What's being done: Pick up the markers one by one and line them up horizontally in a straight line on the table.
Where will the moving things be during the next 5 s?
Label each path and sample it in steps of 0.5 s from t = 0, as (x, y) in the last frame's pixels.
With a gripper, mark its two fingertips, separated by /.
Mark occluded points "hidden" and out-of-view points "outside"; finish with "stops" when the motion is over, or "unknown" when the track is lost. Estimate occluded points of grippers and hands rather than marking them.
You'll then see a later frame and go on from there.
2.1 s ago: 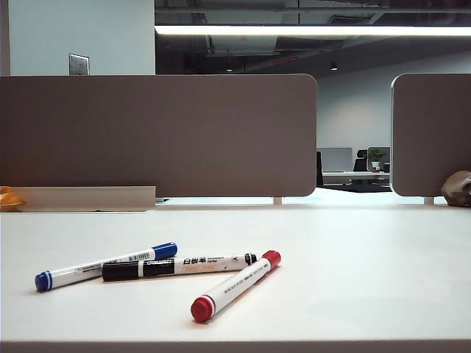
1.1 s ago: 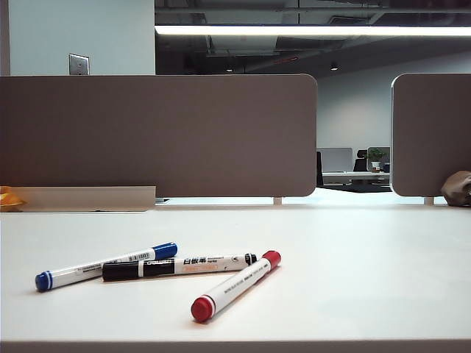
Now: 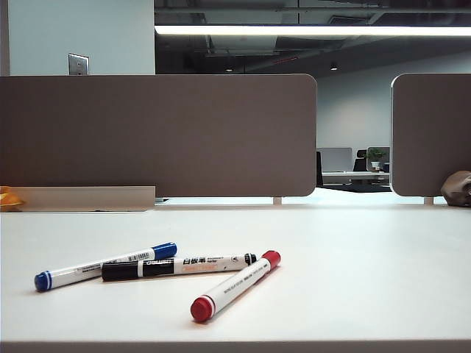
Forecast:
red-capped marker: (235, 286) (235, 286) (235, 286) (235, 286) (235, 286) (235, 286) (235, 286) (235, 286) (253, 282) (284, 275) (316, 264)
robot's left gripper: outside outside (16, 130)/(24, 126) (24, 146)/(24, 146) (20, 83)/(21, 83) outside outside outside outside outside outside
robot's right gripper: outside outside (378, 21)/(378, 23) (316, 151)/(317, 151) (295, 164)/(292, 163) (287, 231)/(271, 226) (267, 257)/(238, 242) (250, 295)/(223, 274) (243, 291)/(234, 283) (287, 288)/(276, 280) (323, 270)/(313, 263)

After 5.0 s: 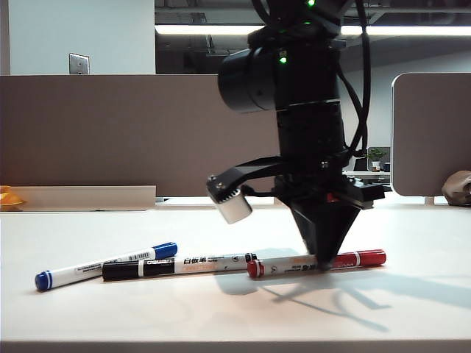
red-capped marker: (316, 263) (318, 260) (319, 258) (329, 255) (326, 256) stops
robot's right gripper: (323, 270)/(314, 263) (334, 265)/(326, 258) (331, 264)/(323, 257) (344, 261)/(336, 255) (337, 262)/(330, 255) (339, 264)/(325, 252) (341, 266)/(325, 253) (341, 268)/(321, 250) (327, 264)/(310, 245) (332, 261)/(315, 243) (306, 217)/(290, 199)

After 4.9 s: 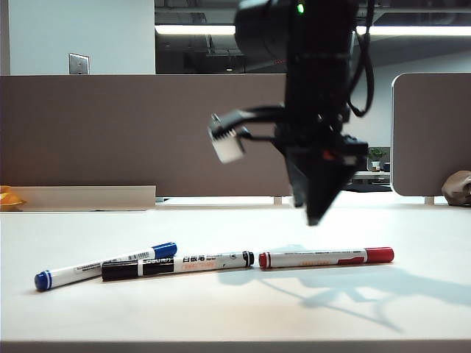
blue-capped marker: (106, 267) (106, 267) (106, 267) (106, 267) (106, 267) (106, 267) (103, 265) (78, 262) (42, 265) (24, 271) (40, 272)
robot's left gripper: outside outside (62, 146)/(66, 146) (90, 191)/(95, 191) (123, 221)/(128, 221) (127, 245)/(131, 246) (125, 266)/(130, 268) (96, 267)/(97, 269) (15, 278)/(14, 280) outside (10, 284)/(8, 285)
robot's right gripper: (313, 223)/(297, 206) (253, 81)/(253, 80) outside outside outside outside outside outside outside stops

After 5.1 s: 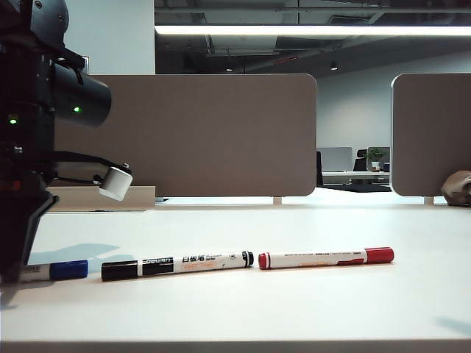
blue-capped marker: (43, 272) (47, 275) (48, 274) (49, 273) (49, 273) (49, 275) (50, 277) stops
robot's left gripper: (15, 283)/(13, 285) (23, 285)/(20, 287) (26, 285)/(20, 288) (26, 285)/(20, 288) (27, 285)/(19, 288) (32, 283)/(20, 288) (32, 282)/(19, 289) (34, 269)/(20, 276) (41, 248)/(29, 253) (72, 175)/(72, 175) outside

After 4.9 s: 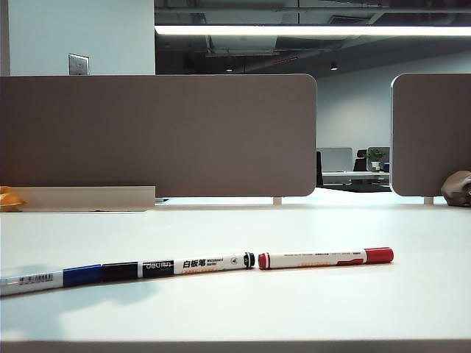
robot's left gripper: outside outside (100, 33)/(101, 32) (93, 172)/(94, 172) (45, 220)/(46, 220) (18, 183)/(19, 183) outside outside outside outside outside
robot's right gripper: outside outside outside outside (394, 151)/(394, 151) (425, 161)/(426, 161) outside outside outside outside outside

